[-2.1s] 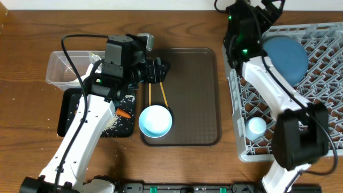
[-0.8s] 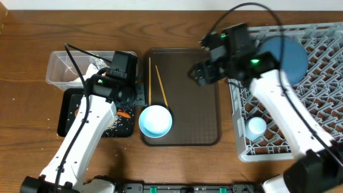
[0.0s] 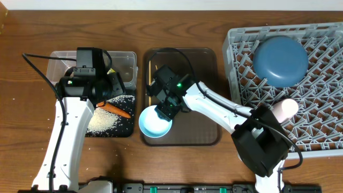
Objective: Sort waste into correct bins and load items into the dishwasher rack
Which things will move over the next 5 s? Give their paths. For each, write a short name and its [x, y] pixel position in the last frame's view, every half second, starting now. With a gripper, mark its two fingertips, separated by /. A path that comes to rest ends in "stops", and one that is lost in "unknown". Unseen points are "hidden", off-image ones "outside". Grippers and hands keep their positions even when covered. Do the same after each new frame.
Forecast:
light blue bowl: [155, 121] [155, 120] [153, 114] [152, 108] [207, 92] [267, 76] [287, 78] [308, 80] [318, 80] [324, 78] [331, 76]
left gripper: [115, 94]/[123, 91] [115, 94]/[123, 91] [115, 94]/[123, 91] [115, 94]/[123, 91] [116, 91]/[125, 88] [117, 88]/[126, 85] [118, 87]/[128, 84] stops
right gripper: [159, 114]/[166, 118] [159, 111]/[165, 115] [157, 105]/[164, 108] [156, 98]/[163, 102] [209, 90]/[215, 92] [266, 81]/[272, 81] outside outside outside [328, 83]/[335, 88] [336, 82]/[341, 85]

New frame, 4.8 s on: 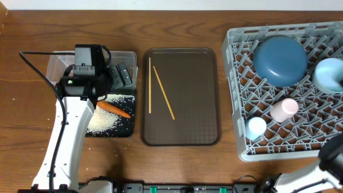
light blue bowl: [331, 76] hidden hidden hidden hidden hidden hidden hidden hidden [327, 95] hidden
right gripper: [338, 81]/[342, 86] [333, 84]/[338, 84] [327, 86]/[334, 82] [321, 88]/[329, 80] [315, 88]/[325, 82] [313, 87]/[323, 82] [310, 86]/[322, 82] [307, 86]/[322, 83] [318, 82]/[330, 79] [327, 80]/[336, 76] [301, 80]/[306, 68]

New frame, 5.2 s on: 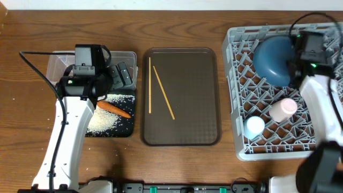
wooden chopstick: [164, 93] [164, 93] [164, 93] [164, 93] [164, 93] [164, 93] [165, 92] [166, 91] [177, 68] hidden [245, 71]
right gripper: [292, 80]/[295, 64] [270, 49]/[266, 33] [177, 68]/[173, 53] [160, 90]/[169, 81] [156, 99]/[168, 94] [160, 99]/[169, 95] [164, 96]/[168, 94] [165, 94]/[169, 92] [185, 76]/[190, 74] [218, 74]/[222, 72] [243, 70]/[247, 70]

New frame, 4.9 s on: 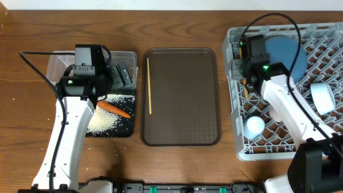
wooden chopstick: [243, 71] [247, 72] [244, 75] hidden hidden hidden [239, 80] stops
right gripper: [241, 70]/[245, 70] [245, 71]/[249, 71] [233, 70]/[237, 67] [212, 64]/[213, 54] [191, 58]/[189, 41] [172, 75]/[175, 65] [152, 93]/[162, 89] [145, 99]/[155, 95] [148, 97]/[155, 94] [151, 96]/[155, 94] [152, 94]/[156, 93]

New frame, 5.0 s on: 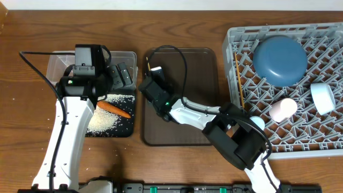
wooden chopstick: [152, 84] [152, 84] [163, 74] [174, 65] [192, 58] [228, 61] [233, 64] [239, 68] [243, 72] [241, 81] [241, 81]
right gripper: [152, 94]/[156, 93] [152, 94]/[156, 93] [163, 86]/[167, 84] [174, 77]/[179, 75] [192, 69]/[196, 68] [227, 68]/[231, 67] [232, 71]/[236, 70] [237, 75]/[242, 74] [241, 78]/[246, 77] [239, 77]/[248, 76] [239, 80]/[249, 79]

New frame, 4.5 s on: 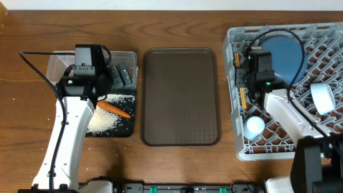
right gripper: [239, 77]/[248, 76] [239, 80]/[249, 79] [239, 83]/[250, 82] [244, 87]/[262, 87] [257, 94]/[288, 97] [256, 104]/[292, 105] [252, 109]/[287, 109] [253, 109]/[288, 108] [254, 109]/[290, 109] stops

